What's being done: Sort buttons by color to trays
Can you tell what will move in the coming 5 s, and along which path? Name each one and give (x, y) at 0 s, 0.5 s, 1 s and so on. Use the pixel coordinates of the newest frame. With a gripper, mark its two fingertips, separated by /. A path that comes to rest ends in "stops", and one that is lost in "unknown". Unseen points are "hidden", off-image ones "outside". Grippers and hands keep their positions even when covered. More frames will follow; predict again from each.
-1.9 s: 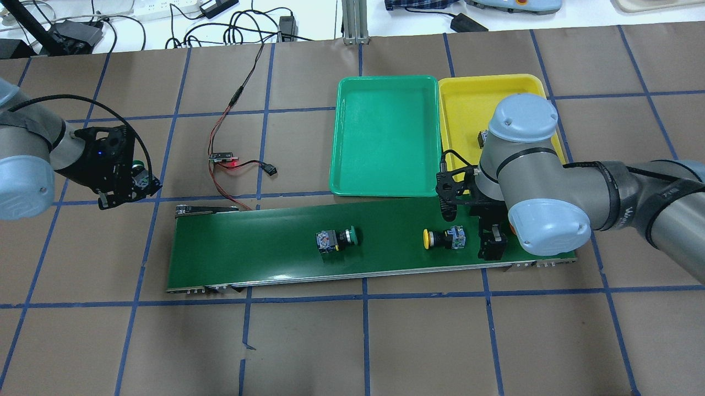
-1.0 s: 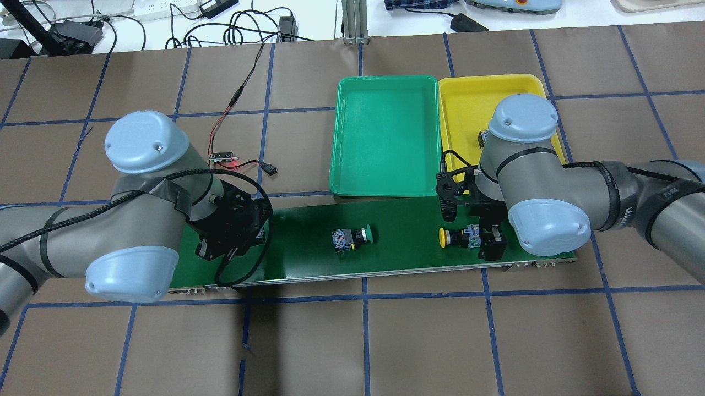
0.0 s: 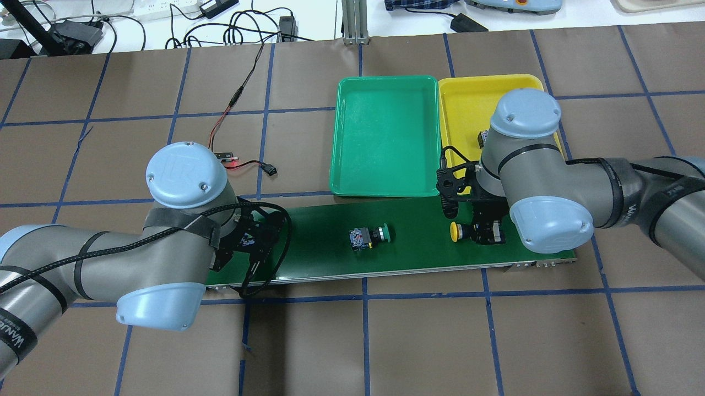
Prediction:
yellow push button: (471, 232) (477, 176) (496, 146) hidden hidden hidden hidden hidden hidden hidden hidden
green push button: (369, 236) (379, 235) (388, 235) (397, 234) (407, 234) (416, 233) (426, 233) (435, 232) (444, 231) (452, 231) (462, 230)
green push button: hidden hidden hidden hidden hidden (244, 244) (252, 244) (261, 243) (271, 243) (281, 243) (290, 242)
robot's left gripper: (237, 246)/(237, 247) (228, 246)/(228, 246) (231, 260)/(231, 260) (236, 268)/(237, 269) (215, 246)/(239, 260) (184, 216)/(225, 236) (152, 179)/(205, 195) (155, 170)/(214, 170) (152, 142)/(210, 141) (150, 137)/(209, 137) (150, 134)/(208, 134)
robot's right gripper: (479, 240)/(476, 226) (479, 188)/(476, 174) (497, 155)/(495, 143) (506, 156)/(505, 142) (500, 167)/(497, 134) (499, 223)/(489, 185) (503, 254)/(492, 214) (493, 258)/(487, 217) (491, 256)/(485, 216) (491, 250)/(484, 210) (490, 250)/(483, 211)

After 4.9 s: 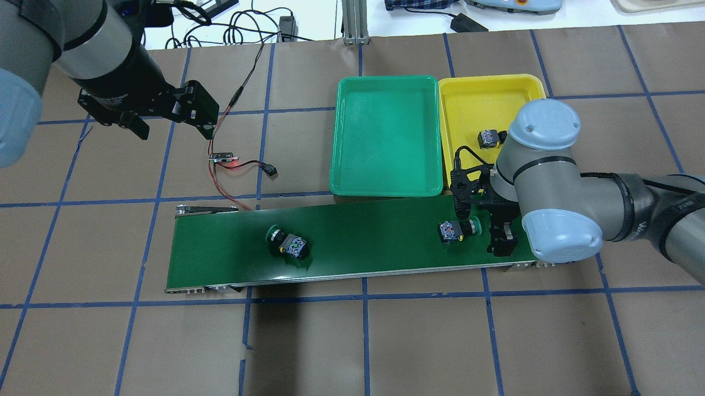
green push button: (459, 230) (468, 230) (477, 228) (478, 218) (456, 181) (433, 144) (400, 138) (394, 150) stops
green push button: (287, 242) (297, 241) (305, 241) (315, 240) (323, 239) (331, 239) (340, 237) (348, 236) (357, 236) (365, 236) (373, 235)
robot's right gripper: (490, 250)/(484, 211) (490, 250)/(483, 211) (489, 248)/(483, 212) (488, 239)/(485, 222) (486, 219)/(483, 202) (435, 157)/(435, 141) (405, 146)/(405, 132) (416, 149)/(417, 119) (476, 168)/(472, 134) (497, 214)/(489, 176) (495, 226)/(489, 187)

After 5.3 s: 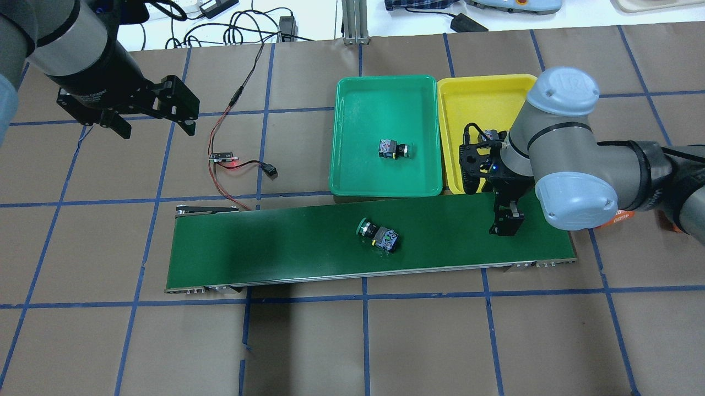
green push button: (378, 234) (386, 234) (395, 233) (404, 232) (412, 232) (421, 231) (429, 231) (438, 230) (446, 229) (455, 229) (464, 226)
robot's left gripper: (132, 133)/(191, 130) (140, 134)/(197, 131) (143, 135)/(200, 130) (145, 139)/(202, 134) (146, 135)/(203, 130) (148, 135)/(204, 130) (155, 129)/(210, 123) stops
robot's right gripper: (493, 231)/(486, 193) (488, 234)/(482, 196) (485, 241)/(479, 202) (484, 246)/(480, 207) (484, 251)/(482, 211) (484, 252)/(483, 213) (483, 252)/(483, 213) (485, 250)/(487, 211) (483, 257)/(488, 218) stops

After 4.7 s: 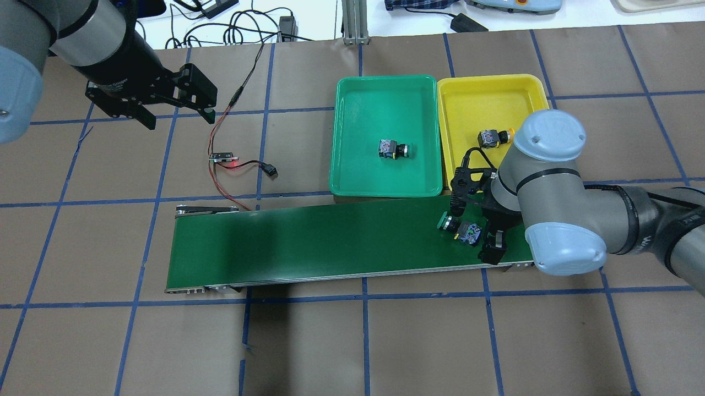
green push button: (459, 229) (467, 224) (475, 218) (460, 189) (421, 135) (400, 115) stops
robot's right gripper: (482, 256)/(487, 218) (481, 256)/(486, 218) (481, 243)/(483, 221) (481, 209)/(483, 192) (426, 136)/(428, 120) (405, 130)/(406, 113) (405, 135)/(407, 103) (420, 115)/(426, 79) (450, 96)/(478, 60) (487, 98)/(532, 77) (493, 110)/(541, 92)

